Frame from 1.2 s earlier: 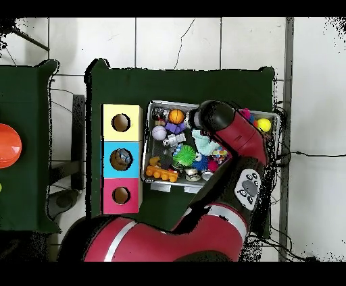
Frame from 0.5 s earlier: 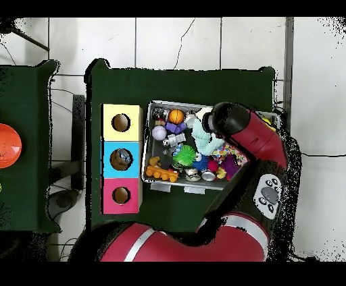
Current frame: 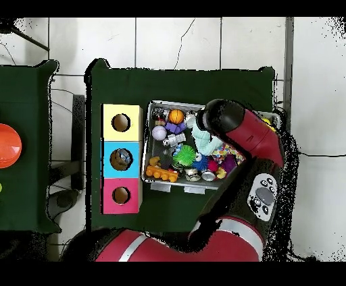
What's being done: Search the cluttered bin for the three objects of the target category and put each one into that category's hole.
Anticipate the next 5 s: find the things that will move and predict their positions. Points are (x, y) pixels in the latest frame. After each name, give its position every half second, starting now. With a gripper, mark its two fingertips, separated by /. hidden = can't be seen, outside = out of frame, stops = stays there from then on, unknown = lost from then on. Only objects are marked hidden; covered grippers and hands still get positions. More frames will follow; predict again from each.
gripper: (219, 115)/(221, 126) (210, 112)/(213, 123) (205, 111)/(208, 122) (202, 110)/(205, 121) (194, 109)/(197, 120) (193, 109)/(196, 120) (192, 111)/(194, 123) (190, 120)/(192, 132) (190, 128)/(192, 139) (186, 134)/(187, 144) (180, 140)/(180, 151)

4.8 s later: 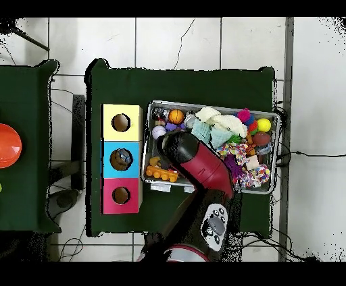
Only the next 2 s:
gripper: (182, 138)/(183, 149) (178, 143)/(178, 154) (178, 146)/(178, 157) (181, 155)/(180, 166) (173, 165)/(172, 175)

